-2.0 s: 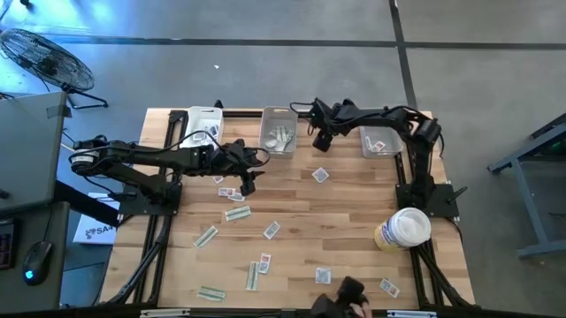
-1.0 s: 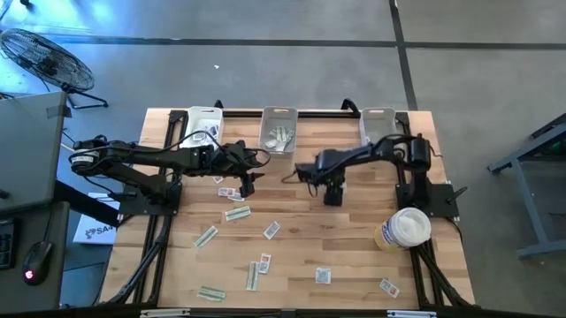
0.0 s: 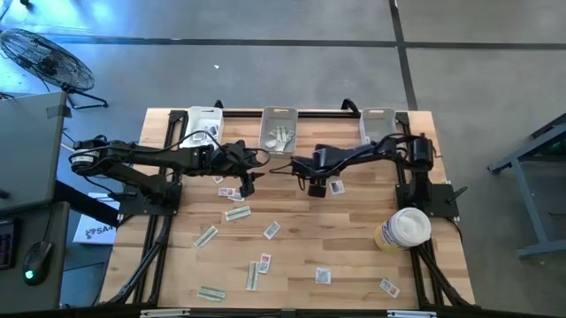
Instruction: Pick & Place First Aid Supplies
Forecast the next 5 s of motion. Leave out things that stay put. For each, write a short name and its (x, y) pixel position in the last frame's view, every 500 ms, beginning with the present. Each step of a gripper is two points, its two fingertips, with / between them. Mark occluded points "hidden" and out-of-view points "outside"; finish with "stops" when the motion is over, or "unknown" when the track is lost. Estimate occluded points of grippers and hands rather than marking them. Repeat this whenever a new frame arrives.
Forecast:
robot's left gripper: (262, 164)/(264, 172) (263, 164)/(265, 172) (266, 185)/(267, 195) (264, 186)/(265, 195) (264, 186)/(265, 195) (264, 186)/(265, 195) (264, 186)/(265, 195) (264, 186)/(265, 195) (264, 186)/(265, 195) (269, 187)/(270, 196) (275, 190)/(276, 199)
robot's right gripper: (316, 178)/(317, 170) (305, 206)/(306, 197) (309, 212)/(315, 207) (311, 210)/(315, 207) (312, 211)/(316, 209) (312, 212)/(316, 209) (313, 210)/(317, 207) (313, 213)/(317, 211) (314, 214)/(316, 213) (314, 208)/(314, 207) (298, 190)/(298, 190)

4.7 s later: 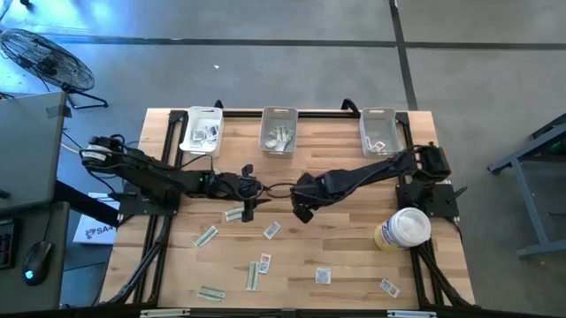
blue and white wipe packet: hidden (279, 192) (281, 190) hidden hidden hidden hidden hidden hidden (203, 141) hidden
robot's left gripper: (271, 190)/(272, 199) (277, 187)/(278, 196) (279, 187)/(279, 193) (278, 186)/(278, 186) (234, 135)/(234, 135) (204, 119)/(204, 119) (203, 123)/(203, 123) (207, 123)/(207, 123) (206, 125)/(209, 127) (217, 125)/(224, 130) (224, 127)/(229, 132)
robot's right gripper: (311, 199)/(311, 199) (287, 189)/(287, 189) (284, 189)/(284, 189) (284, 191)/(286, 187) (290, 198)/(294, 188) (293, 194)/(298, 184) (289, 186)/(294, 175) (286, 184)/(291, 173) (286, 183)/(289, 172) (286, 182)/(289, 172) (305, 182)/(309, 172)

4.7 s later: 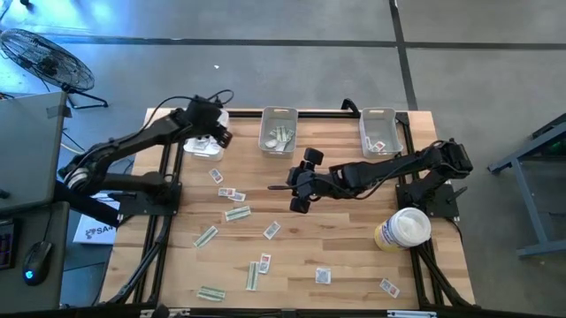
robot's left gripper: (219, 123)/(226, 128) (225, 134)/(230, 138) (229, 140)/(233, 145) (229, 140)/(233, 145) (229, 140)/(233, 145) (232, 141)/(235, 147) (243, 154)/(245, 161) (244, 155)/(246, 162) (244, 155)/(246, 162) (245, 156)/(247, 164) (260, 196)/(257, 206)
robot's right gripper: (286, 182)/(289, 172) (316, 184)/(321, 175) (326, 197)/(334, 192) (327, 195)/(332, 192) (334, 192)/(336, 191) (328, 190)/(328, 190) (331, 192)/(332, 191) (329, 193)/(333, 189) (331, 190)/(333, 188) (325, 189)/(325, 189) (294, 202)/(294, 202)

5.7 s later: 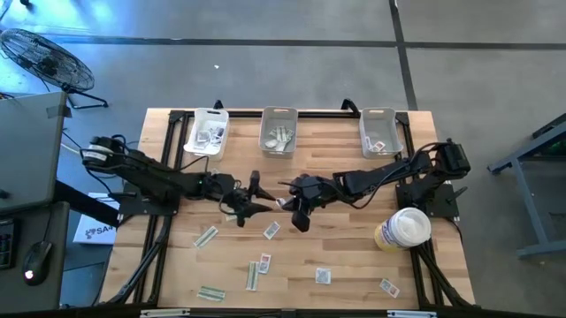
small white wipe packet: (282, 202) (282, 204) (281, 204) (271, 187) (236, 146) hidden hidden hidden hidden hidden hidden
robot's left gripper: (276, 200)/(273, 209) (283, 204)/(279, 212) (282, 207)/(281, 208) (277, 191)/(277, 191) (229, 136)/(229, 136) (212, 116)/(212, 116) (209, 123)/(209, 123) (209, 123)/(209, 123) (212, 125)/(212, 125) (212, 129)/(213, 130) (215, 121)/(222, 125)
robot's right gripper: (282, 209)/(282, 209) (281, 209)/(281, 209) (281, 210)/(281, 210) (280, 210)/(281, 202) (283, 213)/(284, 204) (283, 204)/(285, 195) stops

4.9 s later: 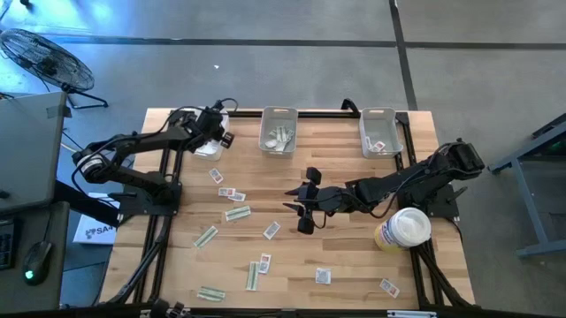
robot's left gripper: (215, 123)/(220, 126) (224, 121)/(231, 126) (239, 150)/(244, 156) (245, 163)/(249, 170) (244, 164)/(248, 172) (241, 162)/(245, 169) (241, 166)/(246, 173) (243, 171)/(247, 178) (243, 171)/(247, 178) (244, 166)/(248, 173) (263, 182)/(265, 191)
robot's right gripper: (283, 204)/(284, 195) (282, 204)/(284, 195) (277, 199)/(279, 190) (275, 201)/(276, 192) (295, 222)/(295, 212) (313, 260)/(312, 252) (318, 277)/(314, 269) (319, 273)/(317, 269) (315, 269)/(313, 266) (311, 261)/(311, 261) (288, 214)/(288, 214)

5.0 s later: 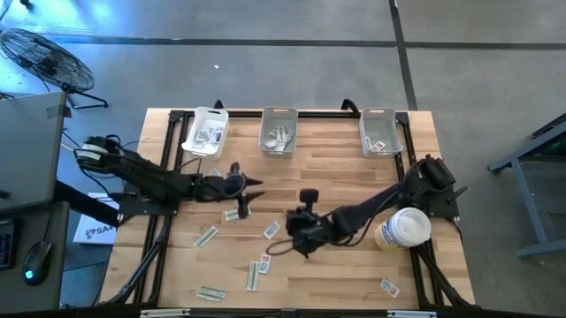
square blue and white packet: hidden (279, 197) (273, 198) (274, 196) hidden hidden hidden hidden (203, 140) stops
robot's left gripper: (263, 182)/(265, 191) (272, 195)/(273, 205) (277, 194)/(277, 202) (276, 193)/(276, 193) (257, 157)/(257, 157) (218, 121)/(218, 121) (211, 127)/(211, 127) (213, 127)/(213, 127) (213, 122)/(220, 126) (226, 150)/(230, 156) (229, 199)/(229, 208)
robot's right gripper: (288, 214)/(288, 214) (283, 195)/(283, 195) (276, 197)/(276, 197) (273, 199)/(274, 197) (288, 187)/(293, 182) (274, 198)/(278, 191) (264, 202)/(266, 195) (263, 209)/(267, 198) (263, 211)/(266, 199) (265, 222)/(266, 210) (262, 227)/(262, 216)

